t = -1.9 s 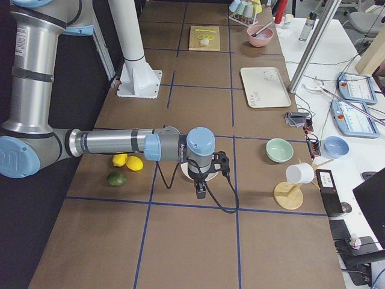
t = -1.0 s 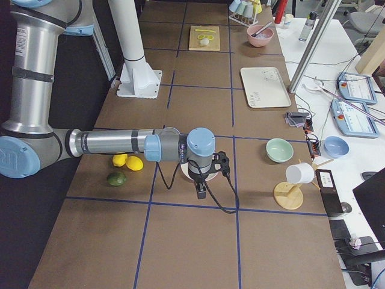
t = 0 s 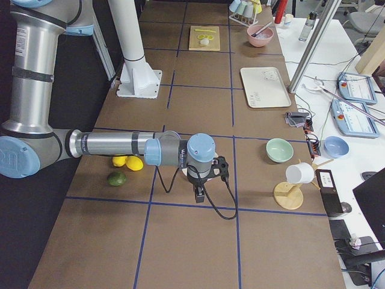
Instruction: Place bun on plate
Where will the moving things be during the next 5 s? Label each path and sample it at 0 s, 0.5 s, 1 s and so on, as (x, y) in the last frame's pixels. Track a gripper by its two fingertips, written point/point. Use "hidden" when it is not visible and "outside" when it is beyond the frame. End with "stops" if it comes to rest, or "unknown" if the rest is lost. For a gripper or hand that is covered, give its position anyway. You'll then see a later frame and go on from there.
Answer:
round cream plate: (200, 166) (200, 166) (200, 166) (200, 166) (200, 165) (201, 165) (201, 165) (211, 142) (221, 117) (217, 99) (213, 81)
robot's right gripper: (195, 178)/(198, 198) (194, 175)/(198, 196) (201, 166)/(201, 185) (203, 169)/(201, 186) (200, 171)/(199, 186) (199, 177)/(198, 187) (198, 180)/(197, 185) (203, 171)/(203, 173) (218, 131)/(218, 132) (216, 97)/(215, 97) (210, 92)/(210, 92)

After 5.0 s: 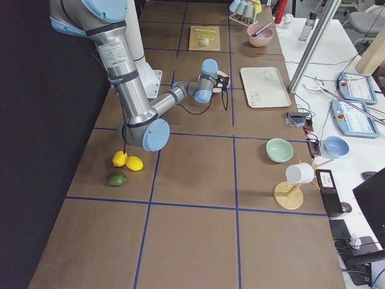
robot's left gripper: outside outside outside outside outside (209, 2)/(206, 6) (208, 20)/(205, 24) (209, 32)/(206, 37) (208, 35)/(204, 41) (207, 38)/(203, 44) (207, 40)/(204, 46)
robot's right gripper: (210, 92)/(210, 92) (209, 92)/(209, 92) (207, 93)/(207, 94) (207, 92)/(206, 96) (212, 86)/(208, 99) (220, 102)/(215, 117) (209, 139)/(207, 157) (202, 167)/(203, 186) (201, 171)/(206, 190) stops

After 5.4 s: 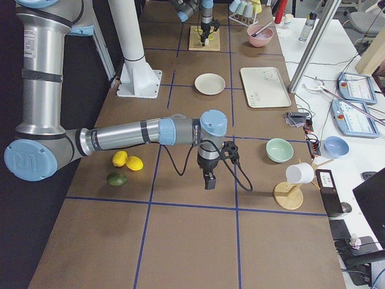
small white bun: (205, 42) (205, 42) (205, 42) (205, 49) (205, 63) (206, 78) (207, 83) stops
robot's left gripper: (207, 41)/(203, 46) (206, 43)/(204, 46) (206, 43)/(205, 45) (207, 50)/(207, 51) (204, 69)/(204, 71) (207, 83)/(207, 85) (208, 85)/(209, 87) (208, 86)/(209, 88) (208, 85)/(209, 88) (209, 82)/(210, 89) (210, 70)/(211, 78)

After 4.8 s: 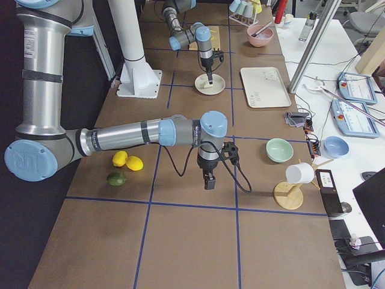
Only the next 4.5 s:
robot's left gripper: (210, 77)/(211, 85) (211, 49)/(209, 57) (216, 15)/(212, 21) outside/(214, 1) outside outside outside outside stops
robot's right gripper: (203, 169)/(207, 188) (202, 169)/(207, 188) (201, 172)/(206, 191) (200, 175)/(204, 194) (195, 179)/(199, 199) stops

